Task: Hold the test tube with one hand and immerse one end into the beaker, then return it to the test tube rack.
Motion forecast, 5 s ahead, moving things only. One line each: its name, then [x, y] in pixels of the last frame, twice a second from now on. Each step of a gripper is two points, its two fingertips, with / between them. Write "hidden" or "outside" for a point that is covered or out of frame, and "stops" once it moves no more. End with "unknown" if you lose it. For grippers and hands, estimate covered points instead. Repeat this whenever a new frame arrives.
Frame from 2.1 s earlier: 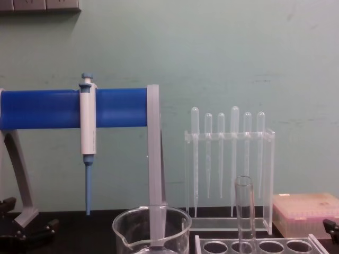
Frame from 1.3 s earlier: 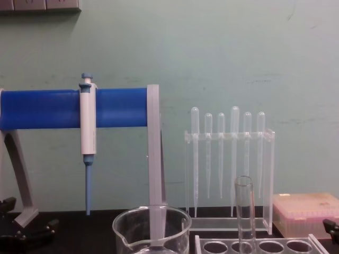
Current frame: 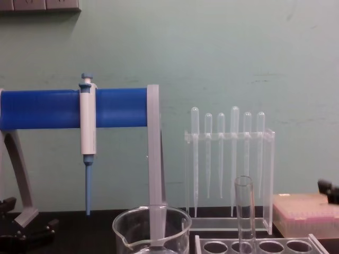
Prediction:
glass test tube: [245, 230] [245, 230] [245, 230] [245, 230] [245, 230] [245, 230] [245, 230] [245, 230] [246, 227] [250, 213] [255, 181]
robot's right gripper: [323, 186]/outside [332, 185]/outside outside [309, 236]/[299, 191] [265, 233]/[261, 192] [246, 235]/[246, 196] [238, 237]/[240, 198] [238, 231]/[239, 202] [241, 220]/[241, 210] [246, 214]/[246, 205] [255, 141]/[257, 135]

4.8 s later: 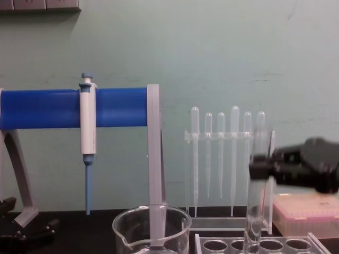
glass test tube: [255, 196] [255, 157] [256, 136] [257, 140] stops
robot's right gripper: [254, 169]/[255, 161] [254, 106]/[255, 101] [254, 110]/[255, 105] stops

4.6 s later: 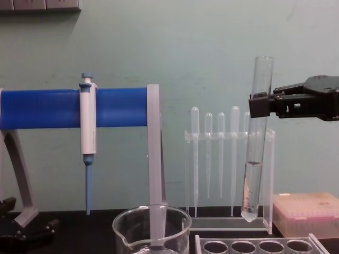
glass test tube: [257, 139] [257, 139] [257, 139] [257, 139] [257, 139] [257, 139] [254, 138] [229, 115] [182, 107] [162, 134] [156, 167]
robot's right gripper: [254, 110]/[255, 105] [254, 110]/[255, 105] [254, 110]/[255, 105] [254, 110]/[255, 105] [254, 110]/[255, 105] [254, 110]/[255, 105] [251, 110]/[252, 105] [226, 87]/[227, 83] [178, 80]/[181, 76] [156, 104]/[159, 100] [150, 142]/[154, 136]

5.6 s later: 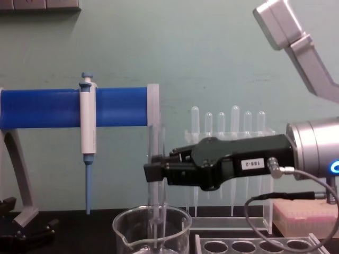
glass test tube: [156, 197] [159, 211] [160, 219] [160, 227] stops
robot's right gripper: [150, 173]/[153, 166] [152, 191]/[156, 183] [153, 201]/[157, 193] [154, 213]/[157, 205] stops

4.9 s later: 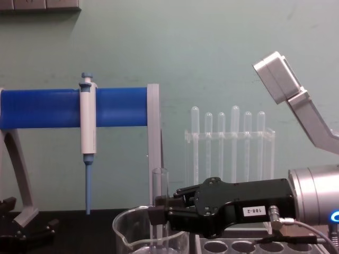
glass test tube: [160, 229] [160, 229] [160, 229] [160, 229] [160, 229] [160, 229] [160, 229] [160, 229] [162, 193] [163, 151] [192, 113]
robot's right gripper: [154, 215]/[157, 207] [154, 216]/[157, 207] [154, 216]/[157, 207] [154, 215]/[157, 207] [154, 215]/[158, 207] [154, 215]/[158, 207] [154, 215]/[158, 207] [154, 215]/[157, 207] [152, 191]/[155, 182] [156, 129]/[159, 123] [187, 82]/[190, 76]

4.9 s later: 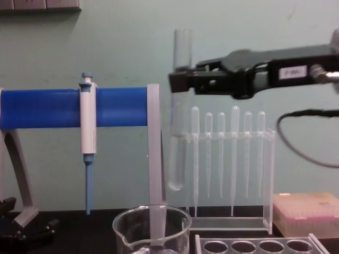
glass test tube: [180, 110] [242, 128] [274, 160] [266, 181] [263, 198] [260, 217] [258, 224] [260, 231] stops
robot's right gripper: [176, 84]/[180, 78] [238, 101]/[240, 94] [272, 136]/[274, 128] [262, 154]/[264, 146] [261, 172]/[264, 164] [256, 202]/[259, 193] [253, 209]/[256, 200] [249, 214]/[257, 193] [249, 188]/[264, 156] [279, 126]/[306, 106] [307, 143]/outside

